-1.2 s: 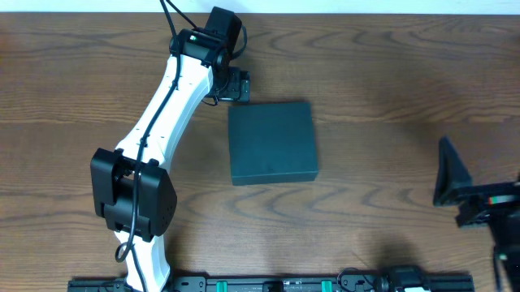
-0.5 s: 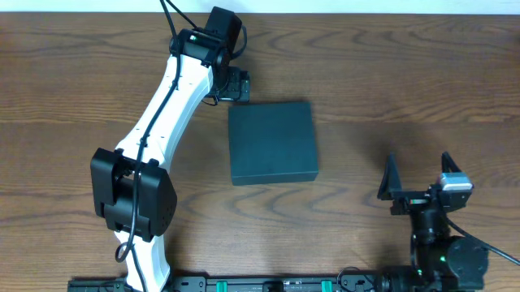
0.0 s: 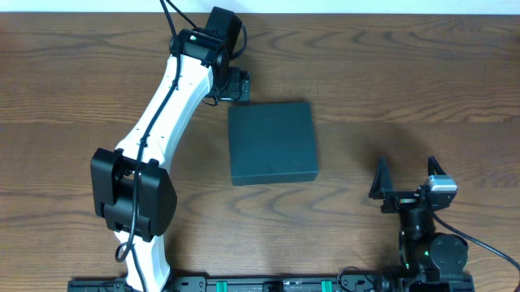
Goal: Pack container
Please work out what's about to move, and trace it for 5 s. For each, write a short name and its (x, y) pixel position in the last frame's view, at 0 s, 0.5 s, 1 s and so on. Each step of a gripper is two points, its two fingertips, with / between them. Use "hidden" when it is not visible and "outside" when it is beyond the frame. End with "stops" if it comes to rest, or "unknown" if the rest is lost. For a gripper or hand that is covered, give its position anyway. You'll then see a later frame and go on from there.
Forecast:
robot's left gripper: (200, 91)/(239, 93) (200, 91)/(239, 93) (200, 91)/(239, 93) (200, 91)/(239, 93) (200, 91)/(239, 93) (200, 91)/(239, 93) (181, 64)/(225, 64) outside outside/(53, 78) (75, 165)/(107, 140) (102, 171)/(130, 152)
robot's right gripper: (381, 157)/(427, 156) (374, 159)/(419, 158) (372, 159)/(415, 158) (372, 159)/(416, 157) (370, 162)/(412, 161) stops

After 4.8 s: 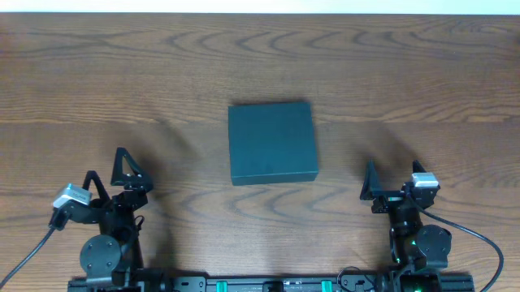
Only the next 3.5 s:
robot's left gripper: (93, 170)/(122, 149) (108, 173)/(135, 154) (113, 175)/(139, 156) stops

